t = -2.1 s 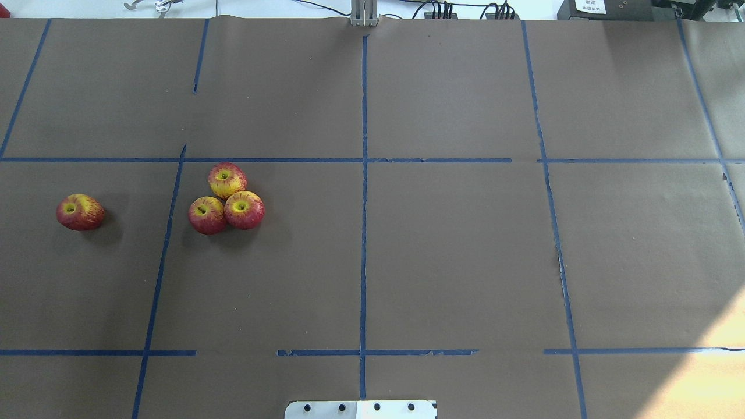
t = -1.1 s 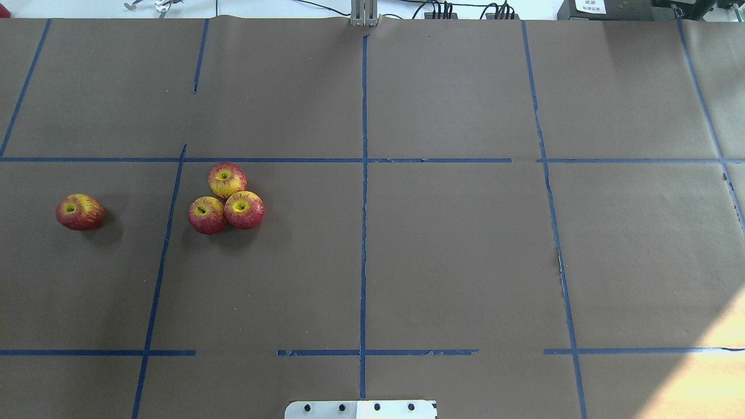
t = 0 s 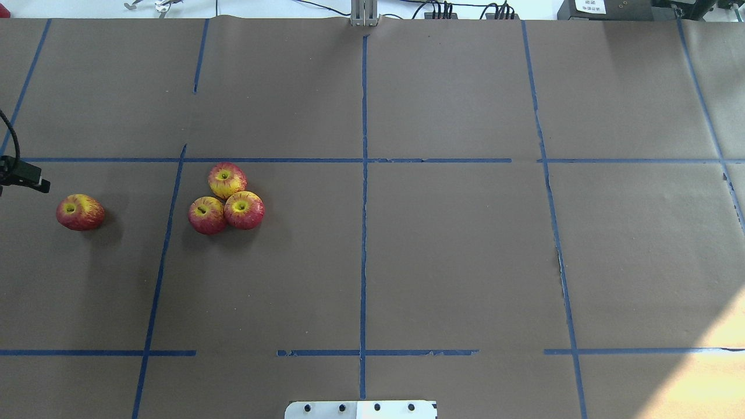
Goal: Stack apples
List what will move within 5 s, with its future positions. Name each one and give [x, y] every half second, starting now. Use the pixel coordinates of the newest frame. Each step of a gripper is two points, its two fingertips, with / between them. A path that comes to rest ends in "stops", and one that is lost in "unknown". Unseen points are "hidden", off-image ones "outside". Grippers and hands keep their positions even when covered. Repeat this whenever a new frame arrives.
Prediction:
red-yellow apple: [80, 212] [80, 212] [80, 212] [80, 212] [99, 209] [145, 201] [190, 194] [210, 196] stops
robot's left gripper: [10, 194]/[55, 191] [40, 201]/[84, 198] [50, 209]/[93, 206] [54, 207]/[95, 205] [67, 204]/[99, 203] [95, 186]/[127, 179] [170, 190]/[203, 179] [193, 197]/[226, 187] [195, 191]/[228, 181] stops

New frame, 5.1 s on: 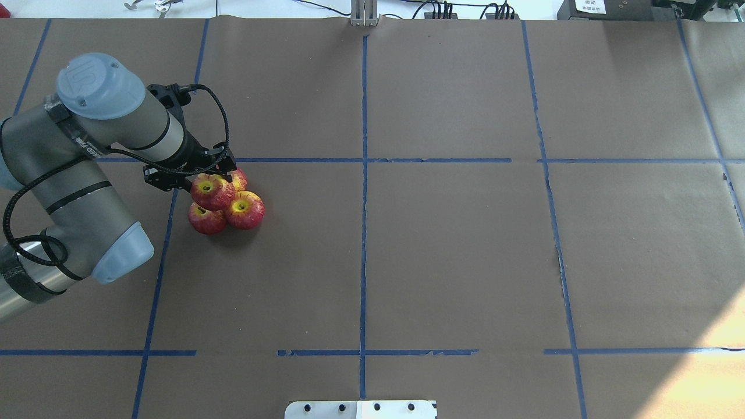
robot's left gripper: [193, 189]/[226, 180] [188, 189]/[231, 177] [179, 178]/[224, 166] [36, 126]/[89, 126] outside outside outside outside outside outside outside

